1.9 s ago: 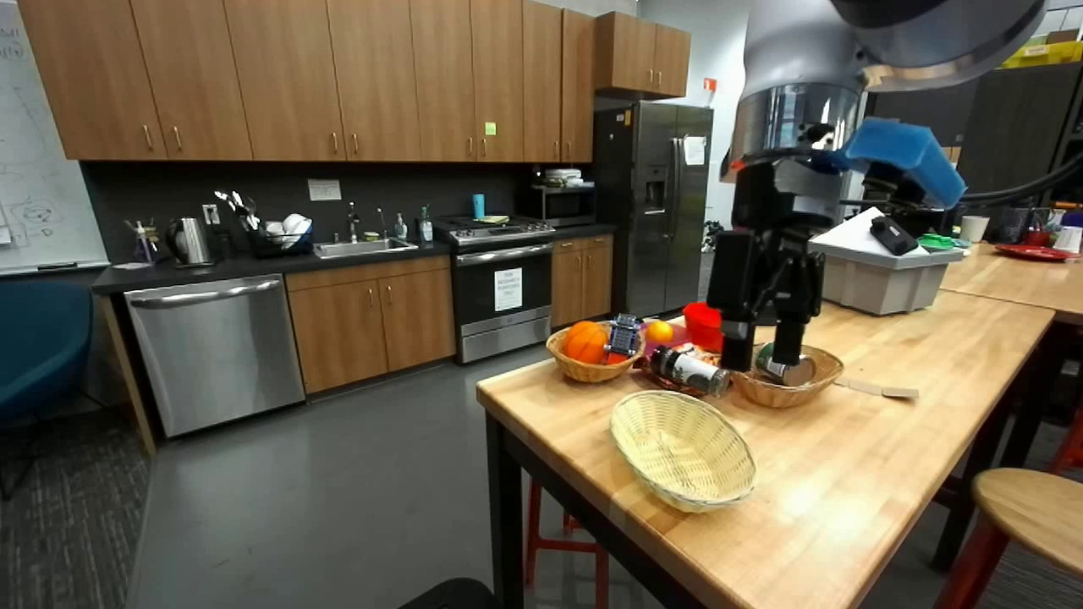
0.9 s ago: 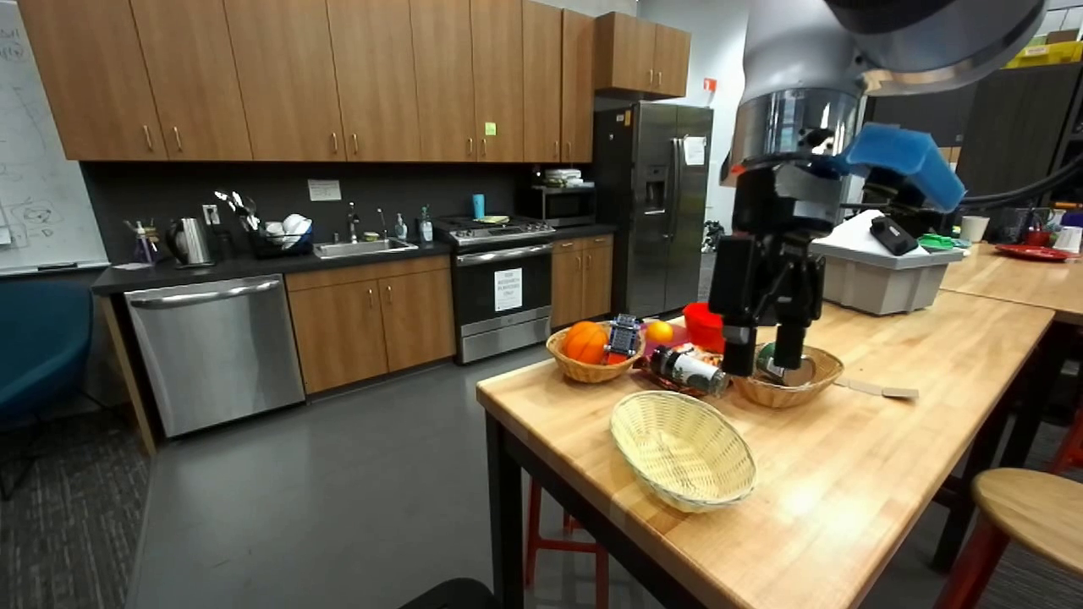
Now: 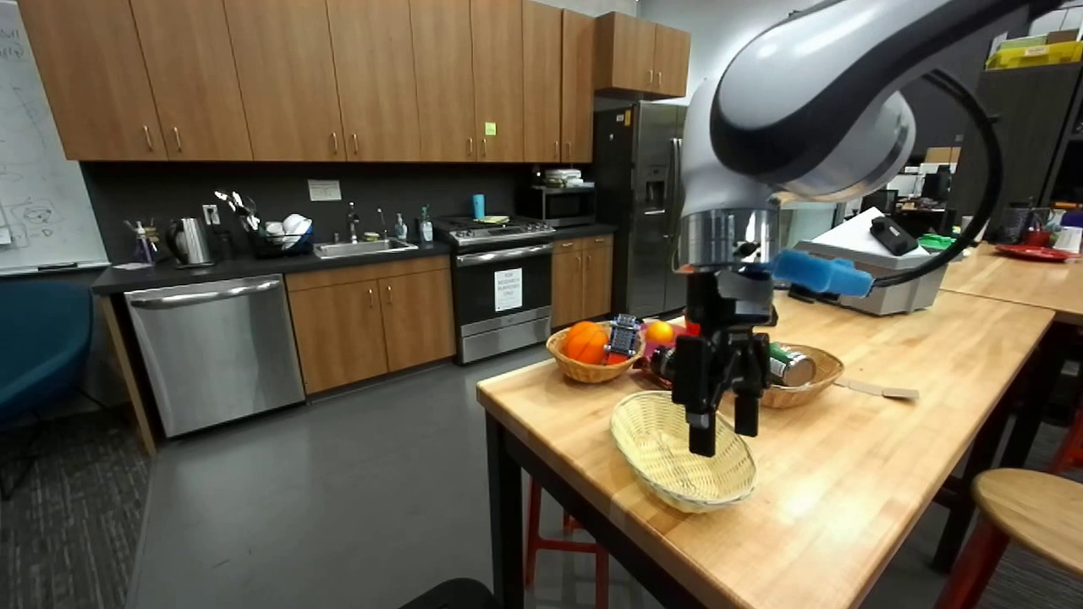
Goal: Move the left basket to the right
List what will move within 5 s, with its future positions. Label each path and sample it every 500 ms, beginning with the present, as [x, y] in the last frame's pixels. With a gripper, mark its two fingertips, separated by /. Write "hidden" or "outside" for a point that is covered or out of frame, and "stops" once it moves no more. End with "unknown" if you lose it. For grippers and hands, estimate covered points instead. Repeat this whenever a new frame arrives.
pale yellow wicker basket: [682, 450] [682, 450] [682, 450] [682, 450] [682, 450] [684, 449] [714, 432] [730, 428] [744, 424] [751, 427] [755, 430]
spice bottle with black cap: [690, 370] [690, 370] [690, 370] [690, 370] [690, 370] [690, 370] [687, 369] [682, 372] [686, 397] [691, 404] [694, 406]
gripper: [745, 438]/[706, 456] [706, 439]/[665, 459] [694, 432]/[664, 446] [689, 432]/[682, 435] [683, 435]/[683, 435] [701, 428]/[700, 428] [722, 429]/[722, 430] [750, 439]/[750, 439] [796, 441]/[795, 441] [853, 426]/[853, 426] [840, 432]/[840, 432]

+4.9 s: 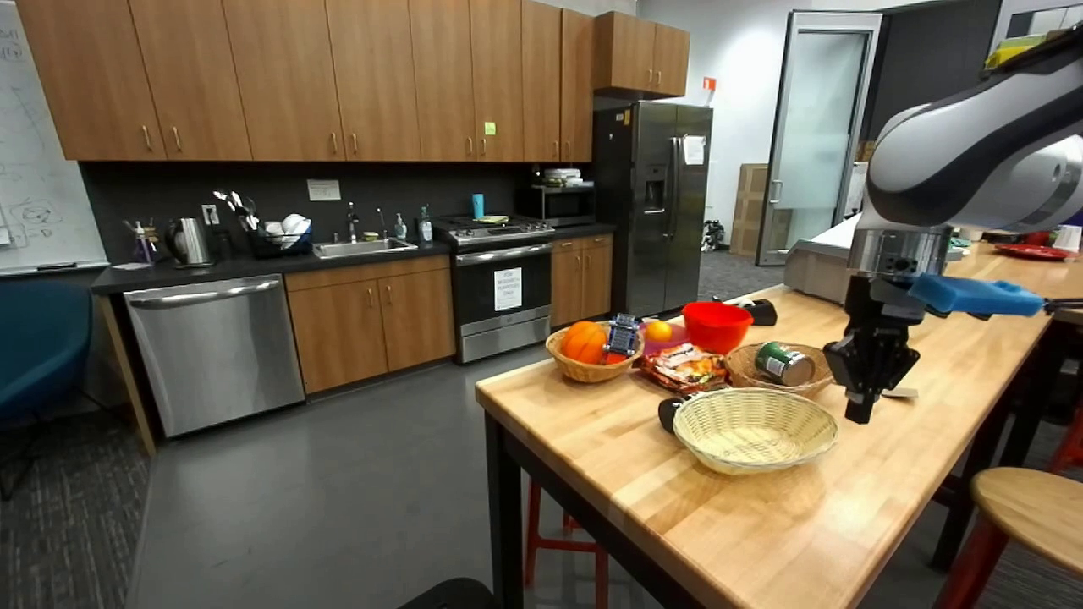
pale yellow wicker basket: [755, 430] [755, 430] [755, 430] [759, 428] [760, 428] [760, 428] [760, 428] [763, 424] [779, 418] [797, 414] [798, 416]
gripper: [857, 423]/[856, 423] [784, 474]/[784, 474] [728, 486]/[728, 486] [707, 454]/[707, 454] [737, 435]/[737, 436] [769, 427]/[769, 428] [739, 423]/[739, 423] [752, 420]/[751, 420] [812, 393]/[812, 393] [834, 335]/[833, 336] [802, 385]/[801, 385]

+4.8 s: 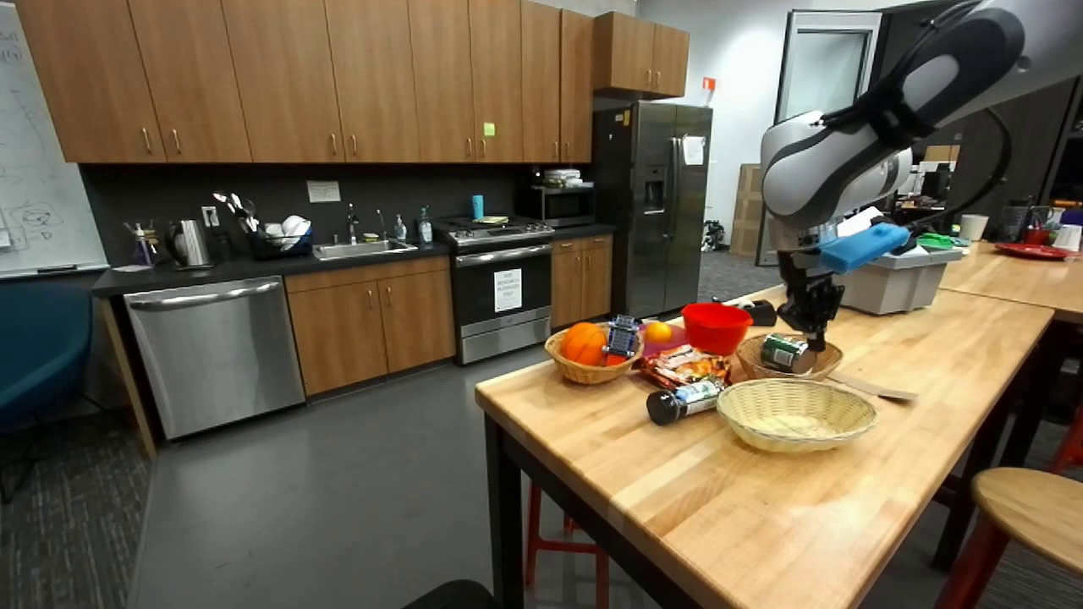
pale yellow wicker basket: [797, 414] [800, 417] [799, 419] [803, 410] [820, 402] [822, 401] [803, 414] [800, 416] [800, 416] [800, 416] [791, 394]
gripper: [818, 350]/[818, 350] [790, 440]/[789, 440] [789, 435]/[789, 435] [812, 390]/[812, 390] [817, 371]/[816, 371] [789, 409]/[788, 409] [769, 429]/[769, 430] [772, 425]/[772, 425] [789, 416]/[788, 416] [795, 401]/[794, 401] [783, 390]/[783, 390]

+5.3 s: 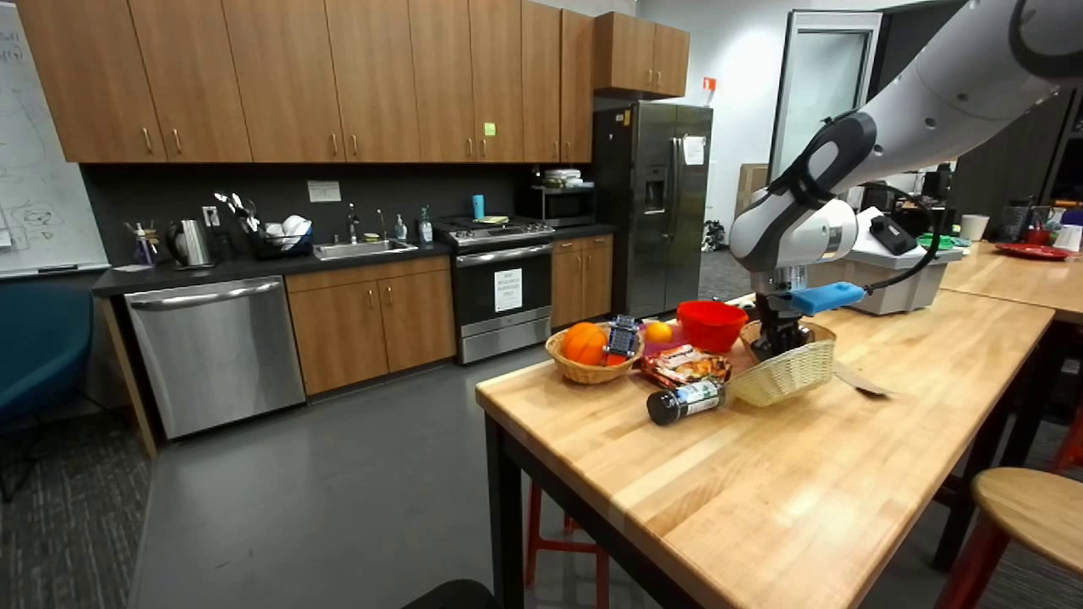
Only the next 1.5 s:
pale yellow wicker basket: [782, 372] [772, 370] [772, 377] [783, 398]
gripper: [782, 388]/[782, 388] [776, 380]/[776, 380] [752, 384]/[752, 384] [752, 364]/[751, 364]

